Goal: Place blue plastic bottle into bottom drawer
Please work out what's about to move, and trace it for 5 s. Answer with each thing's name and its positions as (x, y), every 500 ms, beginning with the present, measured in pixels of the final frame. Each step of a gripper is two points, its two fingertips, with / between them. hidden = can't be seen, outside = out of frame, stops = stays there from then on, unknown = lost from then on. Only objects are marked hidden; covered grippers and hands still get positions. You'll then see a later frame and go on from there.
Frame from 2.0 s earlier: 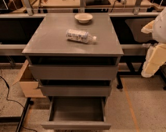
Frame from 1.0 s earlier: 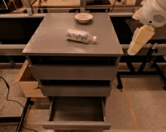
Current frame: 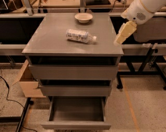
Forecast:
clear plastic bottle with label: (81, 36) (81, 36) (81, 36) (81, 36) (81, 36) (81, 37) (81, 37) (81, 39) (82, 41) (82, 47) (81, 60)
robot gripper with yellow fingers: (116, 44)/(117, 39) (104, 42)/(105, 38) (92, 40)/(93, 36) (84, 42)/(86, 36) (81, 41)/(82, 35) (79, 40)/(81, 34) (80, 40)/(82, 34) (81, 43)/(82, 36) (81, 44)/(83, 38) (81, 50)/(83, 43) (81, 63)/(82, 55)

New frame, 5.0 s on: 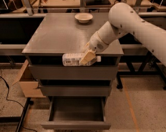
clear plastic bottle with label: (81, 60) (81, 77) (83, 85) (84, 92) (83, 100) (81, 105) (78, 109) (79, 109) (80, 108) stops
robot gripper with yellow fingers: (81, 63)/(82, 55) (81, 81)/(82, 72) (83, 89)/(83, 81) (83, 96)/(84, 88) (82, 104)/(83, 96) (80, 109)/(81, 102) (77, 113)/(79, 106) (77, 113)/(80, 106) (79, 112)/(82, 105) stops

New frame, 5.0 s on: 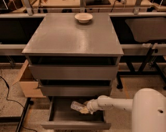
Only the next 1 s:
clear plastic bottle with label: (81, 108) (81, 106) (81, 102)
robot gripper with yellow fingers: (80, 111)/(82, 104) (79, 113)/(84, 103) (79, 118)/(88, 98)

